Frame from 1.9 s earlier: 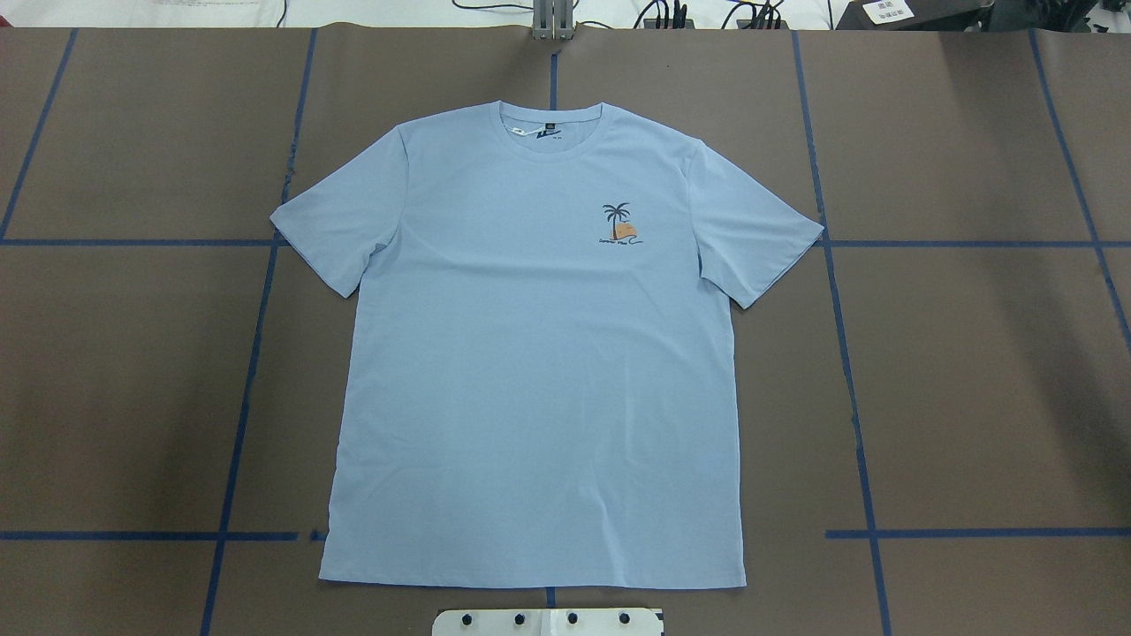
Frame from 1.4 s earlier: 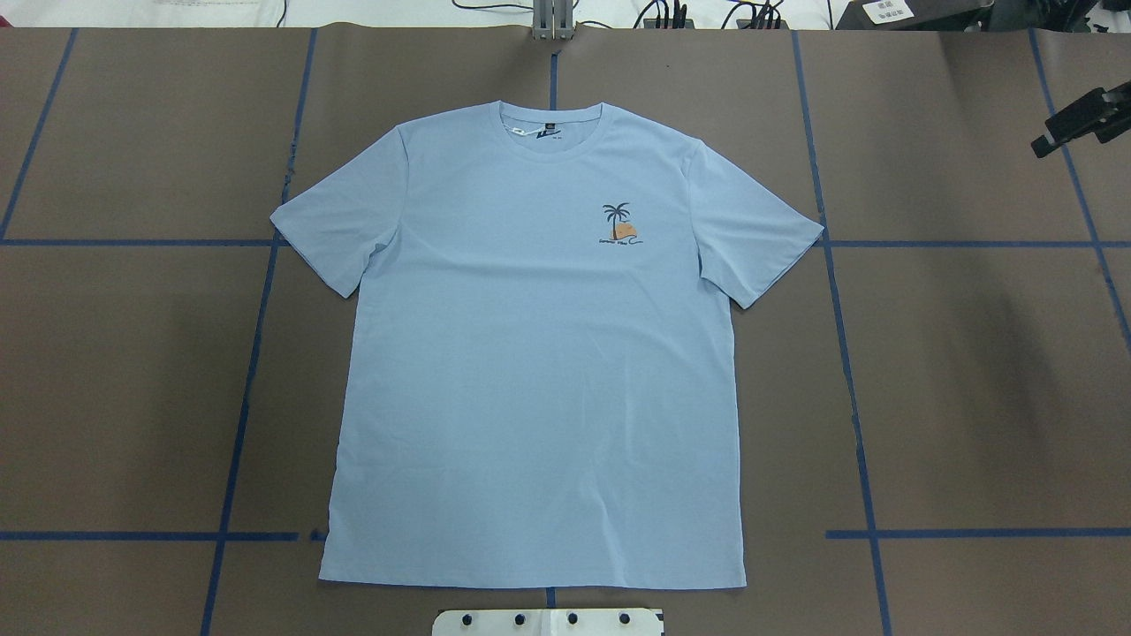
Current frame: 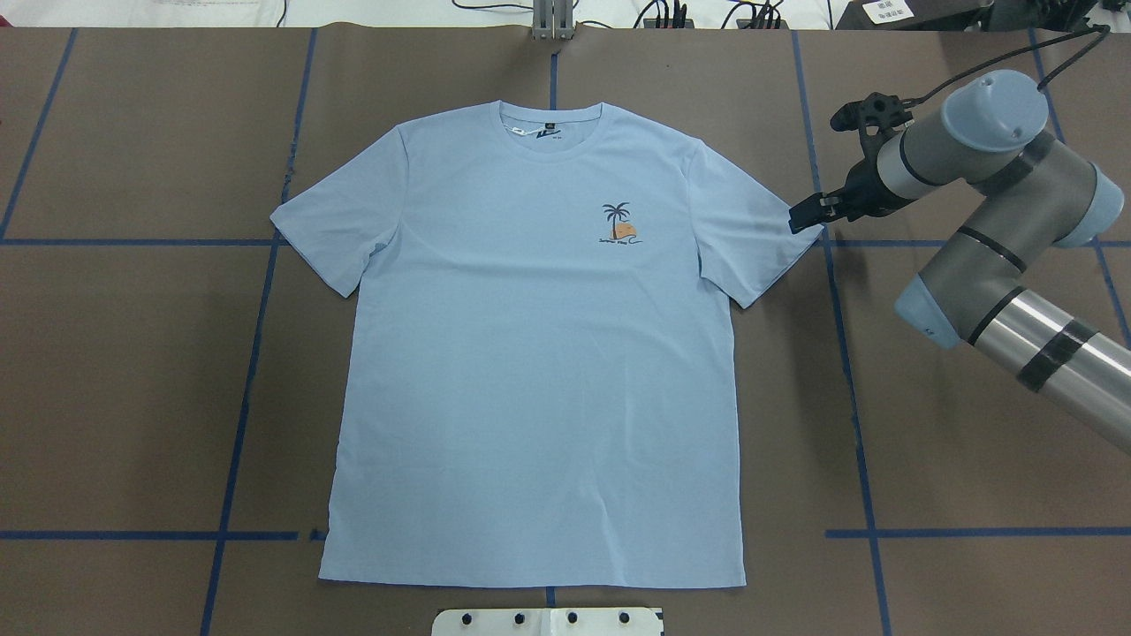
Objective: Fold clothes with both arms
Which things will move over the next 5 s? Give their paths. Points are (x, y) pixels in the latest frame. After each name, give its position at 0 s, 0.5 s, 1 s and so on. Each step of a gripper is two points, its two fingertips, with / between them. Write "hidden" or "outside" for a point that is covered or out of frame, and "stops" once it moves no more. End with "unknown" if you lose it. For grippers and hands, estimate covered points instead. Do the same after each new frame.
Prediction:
robot's left gripper: outside outside outside outside outside outside outside/(5, 131) (65, 135)/(126, 136) (207, 184)/(267, 172) (238, 201)/(297, 189) (248, 219)/(304, 209)
robot's right gripper: (793, 227)/(845, 216) (781, 235)/(827, 223) (799, 227)/(804, 226) (776, 209)/(777, 209) (703, 210)/(704, 210) (624, 168)/(626, 167) (594, 163)/(635, 157) (586, 169)/(648, 164) (666, 181)/(737, 180) (713, 203)/(784, 202) (723, 208)/(793, 208)

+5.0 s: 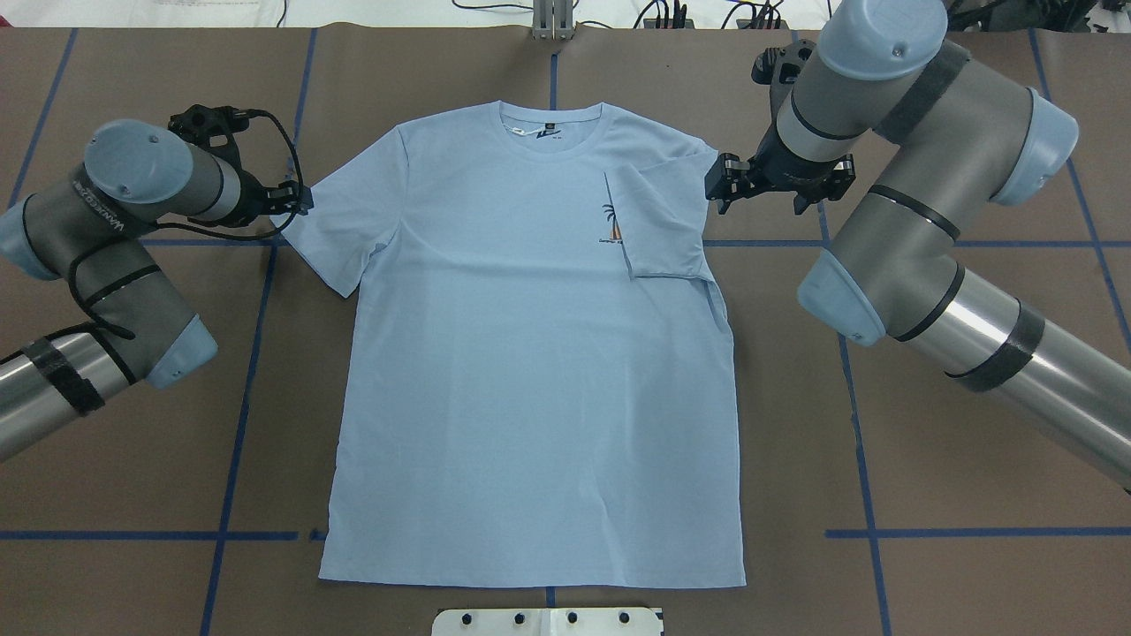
robot's left gripper: (248, 219)/(304, 210) (262, 225)/(305, 218) (284, 220)/(295, 218) (319, 203)/(321, 202) (425, 187)/(427, 186) (481, 180)/(482, 180) (487, 178)/(493, 176) (479, 176)/(521, 164) (404, 212)/(466, 200) (280, 256)/(348, 256) (239, 272)/(309, 276)
robot's right gripper: (723, 208)/(792, 208) (720, 208)/(789, 209) (720, 208)/(789, 209) (722, 209)/(791, 209) (724, 209)/(793, 209) (726, 211)/(795, 212) (725, 215)/(794, 217) (723, 218)/(792, 221) (718, 279)/(789, 287) (695, 425)/(767, 434) (685, 525)/(757, 538)

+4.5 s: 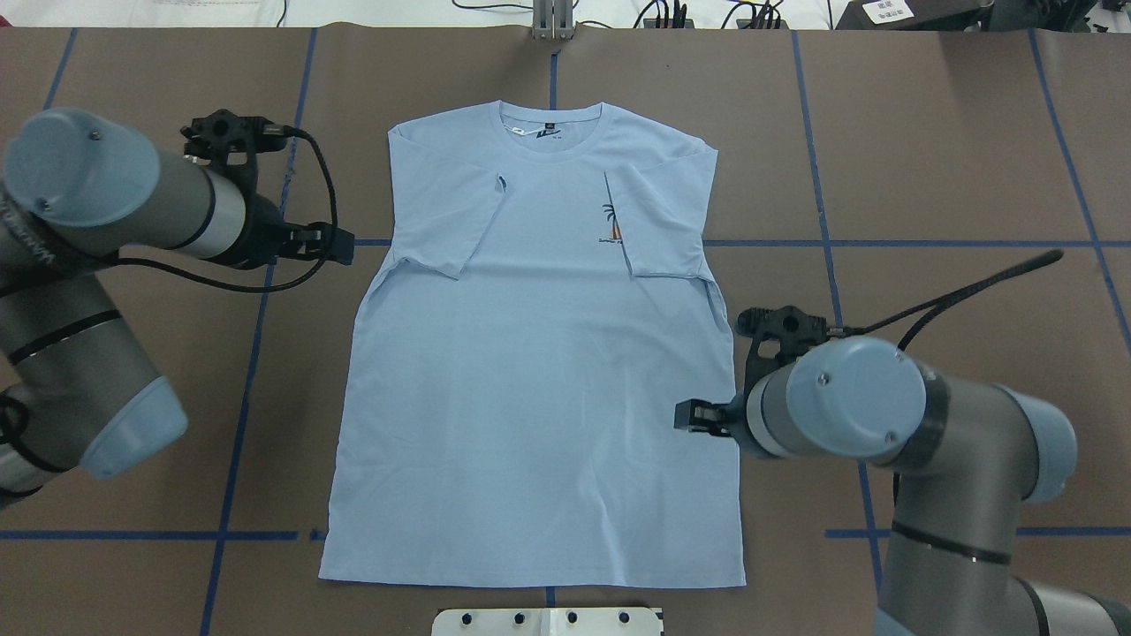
robot's left gripper: (282, 255)/(350, 255) (239, 272)/(309, 276) (241, 273)/(311, 277) (242, 273)/(312, 278) (242, 274)/(312, 278) (245, 274)/(315, 278) (246, 274)/(316, 278) (244, 284)/(314, 283) (297, 426)/(366, 403) (312, 545)/(381, 515) (300, 574)/(366, 544)
robot's right gripper: (695, 422)/(768, 431) (685, 524)/(757, 537) (707, 554)/(777, 566) (716, 562)/(767, 572) (718, 567)/(760, 575) (716, 572)/(755, 579) (733, 577)/(735, 577) (729, 569)/(730, 569) (712, 553)/(714, 554) (708, 547)/(710, 547) (710, 541)/(711, 541)

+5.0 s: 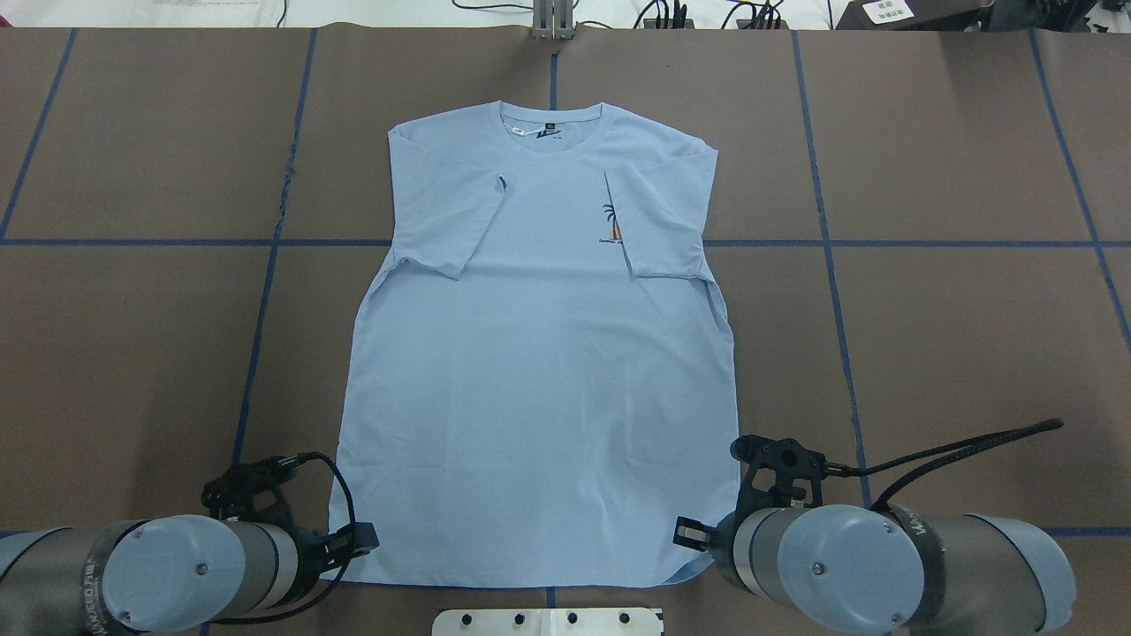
light blue t-shirt: (543, 357) (543, 357) (543, 357) (543, 357) (544, 362) (549, 384) (558, 417) (565, 428) (561, 391) (558, 353) (556, 334)
robot's left gripper: (300, 574)/(366, 545) (303, 573)/(359, 547) (322, 565)/(344, 555) (333, 560)/(334, 560) (329, 564)/(330, 564) (342, 604)/(343, 604) outside outside (324, 550)/(325, 550) (344, 450)/(344, 450) (343, 337)/(344, 337)
robot's right gripper: (710, 541)/(711, 541) (711, 538)/(712, 538) (713, 537)/(714, 537) (717, 535)/(719, 535) (741, 530)/(742, 530) (775, 579)/(777, 579) outside outside (779, 489)/(780, 490) (758, 361)/(759, 362) (743, 292)/(744, 293)

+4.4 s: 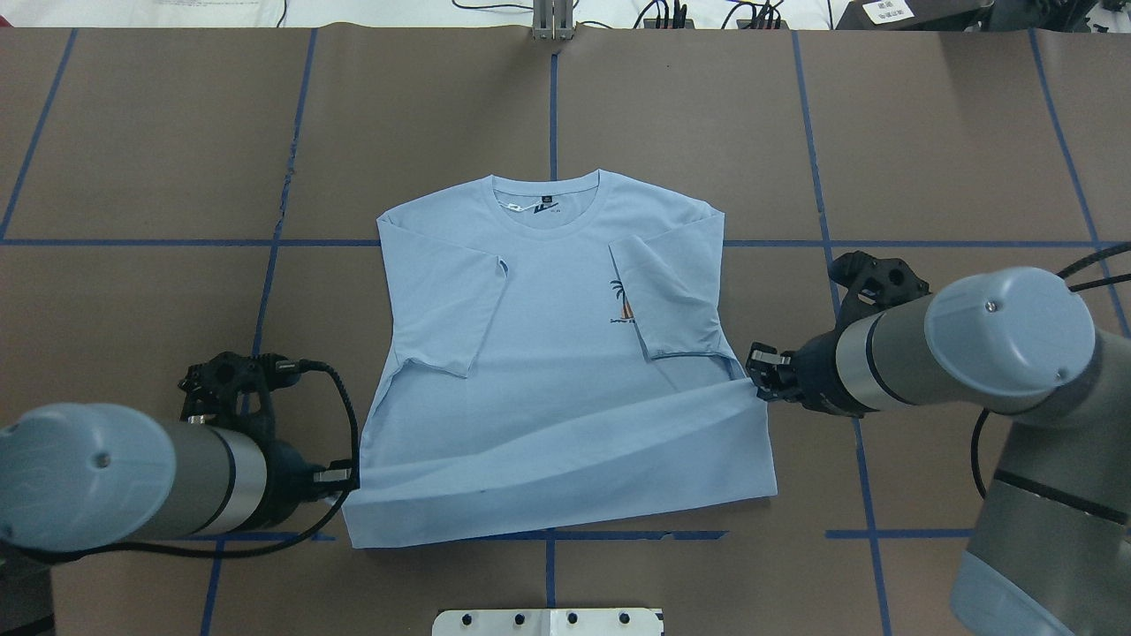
light blue t-shirt: (558, 359) (557, 340) (555, 321) (553, 306) (553, 303) (553, 300) stops
robot's left gripper: (334, 484)/(335, 484) (347, 366)/(348, 366) (344, 289)/(345, 289) (341, 250)/(342, 250) (365, 229)/(366, 228) (366, 206)/(367, 205) (366, 201)/(366, 201) (372, 198)/(373, 198) (368, 198)/(382, 194) (343, 200)/(402, 182) (344, 194)/(406, 175)
robot's right gripper: (763, 391)/(764, 392) (752, 313)/(754, 314) (733, 235)/(734, 235) (715, 182)/(716, 183) (703, 170)/(704, 171) (709, 172)/(710, 172) (714, 172)/(715, 172) (710, 172)/(711, 173) (699, 170)/(726, 183) (693, 179)/(749, 203) (717, 261)/(776, 281)

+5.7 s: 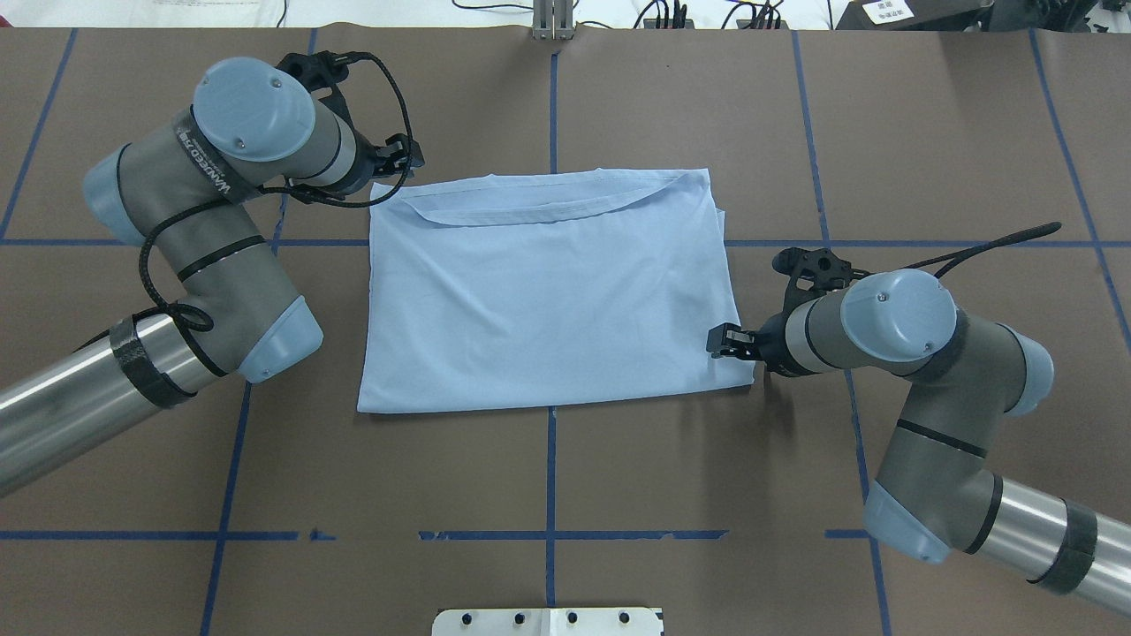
light blue t-shirt: (553, 293) (553, 293) (566, 303) (642, 368) (668, 420) (672, 435) stops
robot's left gripper: (344, 192)/(407, 172) (344, 191)/(406, 171) (345, 191)/(408, 170) (349, 191)/(411, 169) (351, 195)/(414, 172) (360, 217)/(423, 193) (398, 352)/(456, 316) (419, 457)/(473, 415) (418, 460)/(467, 422) (434, 450)/(456, 432) (437, 408)/(438, 407)
robot's right gripper: (715, 349)/(770, 362) (723, 362)/(744, 366) (752, 374)/(754, 374) (812, 492)/(813, 492) (811, 607)/(812, 607) (785, 592)/(824, 595) (761, 445)/(828, 463) (740, 398)/(805, 419) (741, 393)/(805, 414) (743, 389)/(807, 410) (745, 384)/(809, 406)

